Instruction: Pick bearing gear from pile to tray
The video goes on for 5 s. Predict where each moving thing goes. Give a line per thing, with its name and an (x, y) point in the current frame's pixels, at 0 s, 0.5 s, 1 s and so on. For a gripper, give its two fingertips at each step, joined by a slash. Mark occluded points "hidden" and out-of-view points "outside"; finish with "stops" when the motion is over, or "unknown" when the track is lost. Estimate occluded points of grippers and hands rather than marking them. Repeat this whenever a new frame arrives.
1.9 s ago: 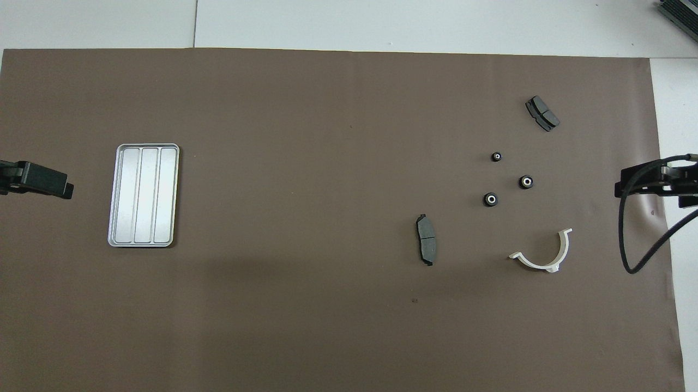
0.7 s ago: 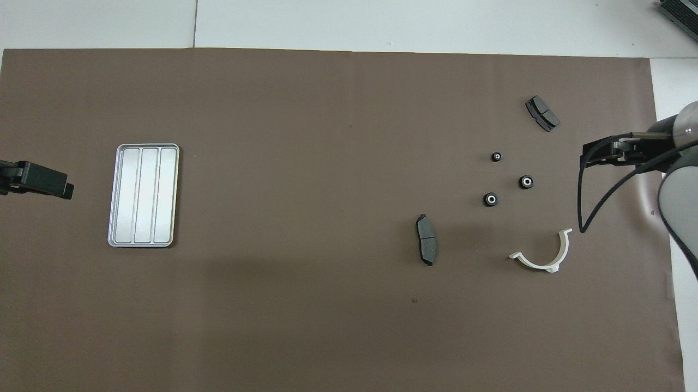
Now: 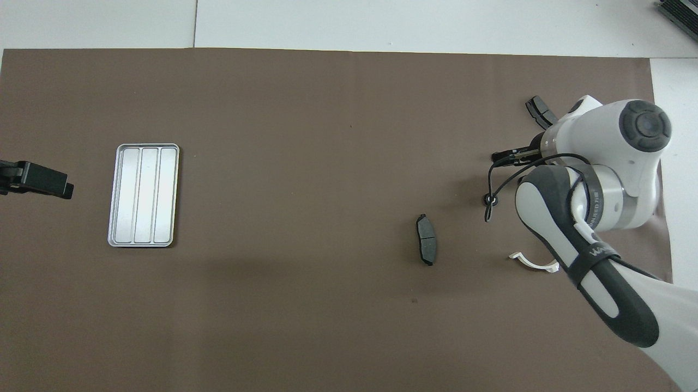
robot's right gripper: (540, 155)/(501, 160) (515, 156)/(480, 162) (514, 156)/(481, 161) (507, 157)/(486, 160) (506, 157)/(488, 159) (506, 157)/(489, 159) (503, 157)/(494, 159) (494, 151)/(485, 151) (425, 150)/(415, 149) (333, 180)/(323, 178) (330, 190)/(321, 188)

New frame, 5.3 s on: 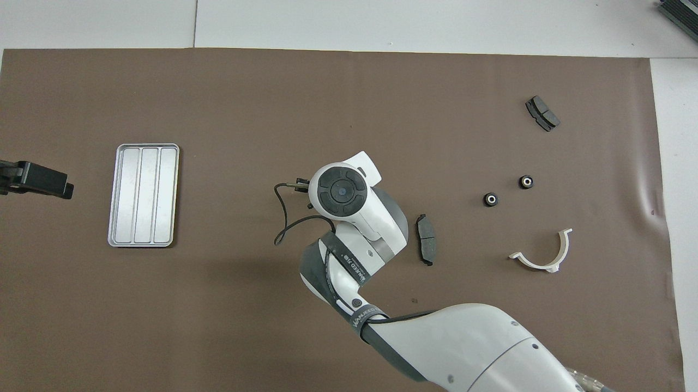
robot's left gripper: (61, 190)/outside (61, 190)/outside (61, 190)/outside (89, 191)/(30, 184) (191, 194)/(138, 185) (289, 195)/(244, 190) (322, 183)/(283, 181) (327, 182)/(311, 182) (329, 183)/(313, 182) (329, 186)/(313, 185) (332, 188)/(317, 187)
robot's right gripper: (336, 192)/(318, 188) (413, 148)/(374, 139) (513, 141)/(472, 146) (537, 167)/(503, 181) (545, 175)/(512, 190) (537, 178)/(515, 188) (537, 179)/(515, 188) (531, 181)/(518, 186) (510, 167)/(495, 170) (478, 169)/(463, 170) (477, 169)/(463, 171)

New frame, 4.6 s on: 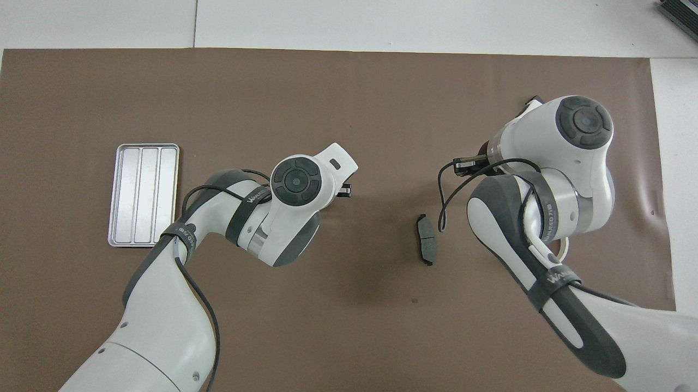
small black bearing gear: hidden hidden hidden (299, 168) (234, 160) (180, 159) (165, 174) (162, 188) (158, 198) (165, 203) hidden
robot's left gripper: (329, 188)/(314, 187) (331, 188)/(317, 188) (322, 186)/(313, 186) (289, 170)/(279, 170) (204, 152)/(193, 152) (169, 153)/(158, 153) (159, 169)/(148, 169) (154, 188)/(143, 187) (154, 195)/(145, 195) (161, 200)/(151, 200) (168, 200)/(147, 198)
robot's right gripper: (478, 169)/(463, 170) (477, 169)/(462, 171) (471, 171)/(456, 172) (409, 187)/(394, 186) (355, 201)/(341, 198) (349, 206)/(331, 203) (394, 181)/(356, 173) (469, 161)/(426, 158) (515, 166)/(472, 168) (531, 181)/(491, 190) (527, 190)/(491, 203)

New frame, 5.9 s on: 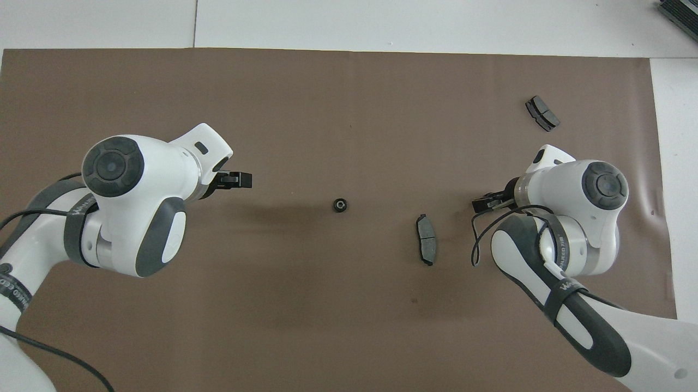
black bearing gear: (340, 205) (340, 205) hidden hidden hidden hidden hidden hidden (287, 168) (216, 165) (150, 170)
robot's left gripper: (248, 177)/(206, 177) (309, 179)/(268, 180) (346, 200)/(307, 199) (354, 197)/(316, 196) (355, 196)/(319, 195) (355, 203)/(324, 202) (348, 202)/(327, 202) (336, 190)/(322, 190) (260, 162)/(244, 162) (182, 158)/(167, 157) (142, 171)/(126, 170)
robot's right gripper: (512, 191)/(479, 202) (504, 194)/(483, 201) (504, 195)/(482, 202) (503, 195)/(483, 202) (503, 196)/(484, 203) (499, 198)/(487, 203) (493, 199)/(481, 203) (489, 198)/(476, 201) (437, 196)/(423, 196) (354, 199)/(340, 195) (332, 213)/(319, 209)

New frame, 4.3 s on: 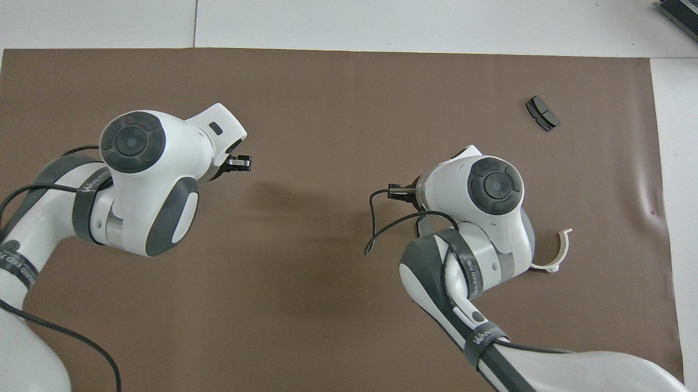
black bearing gear: (245, 163) (172, 167) (135, 179) (129, 196) (132, 204) (133, 205) hidden hidden (133, 205) stops
robot's left gripper: (207, 159)/(191, 159) (159, 166)/(144, 166) (124, 183)/(109, 182) (125, 195)/(110, 195) (131, 201)/(117, 200) (140, 197)/(100, 194) (196, 185)/(153, 181) (283, 189)/(241, 186) (334, 196)/(295, 194) (341, 204)/(304, 201) (344, 209)/(307, 207)
robot's right gripper: (392, 195)/(377, 192) (330, 213)/(316, 210) (348, 205)/(321, 197) (449, 172)/(406, 161) (571, 168)/(522, 157) (693, 176)/(634, 167) (678, 181)/(620, 173) (673, 182)/(615, 175) stops

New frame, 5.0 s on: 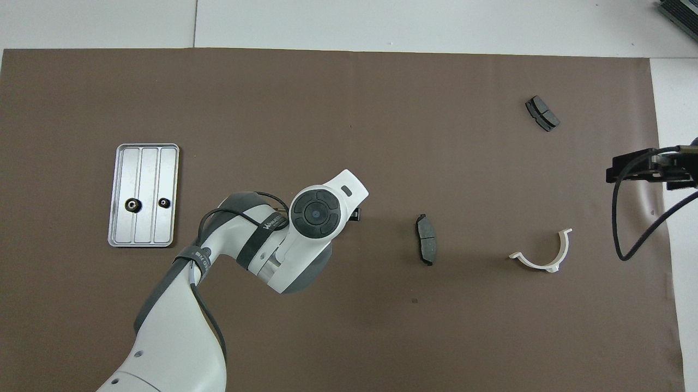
black bearing gear: hidden hidden hidden (224, 158) (185, 158) (155, 160) stops
robot's left gripper: (344, 209)/(307, 208) (335, 208)/(315, 208) (321, 197)/(307, 198) (237, 164)/(221, 164) (172, 156)/(156, 155) (146, 159)/(131, 158) (158, 157)/(133, 155) (150, 159)/(108, 155) (105, 173)/(52, 165) (75, 169)/(17, 159) (70, 192)/(10, 184)

